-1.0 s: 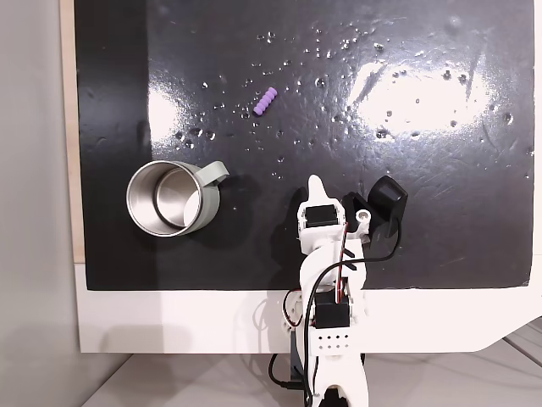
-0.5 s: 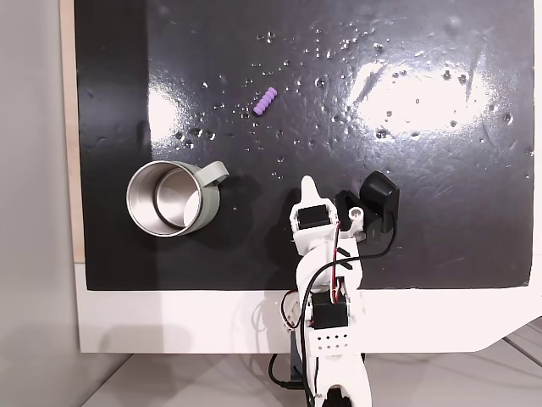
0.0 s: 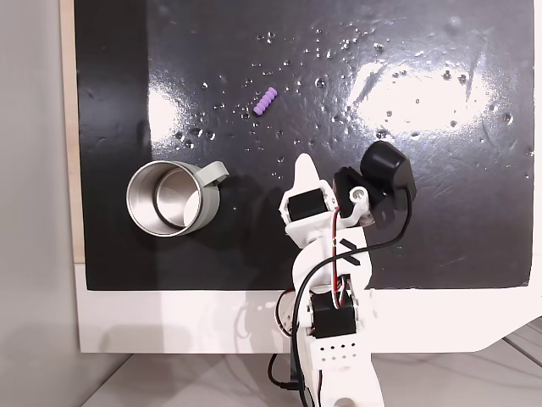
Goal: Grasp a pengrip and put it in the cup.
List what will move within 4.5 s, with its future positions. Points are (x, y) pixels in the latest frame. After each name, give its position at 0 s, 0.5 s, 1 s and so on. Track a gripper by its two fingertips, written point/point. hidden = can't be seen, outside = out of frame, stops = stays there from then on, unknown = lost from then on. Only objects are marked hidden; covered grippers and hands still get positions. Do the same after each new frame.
gripper: (309, 155)/(309, 155) (284, 120)/(278, 110) (271, 111)/(253, 87) (275, 112)/(256, 90) (280, 104)/(262, 84) (275, 106)/(272, 103) (273, 117)/(272, 116) (259, 124)/(257, 122) (172, 184)/(170, 183) (158, 201)/(152, 199)

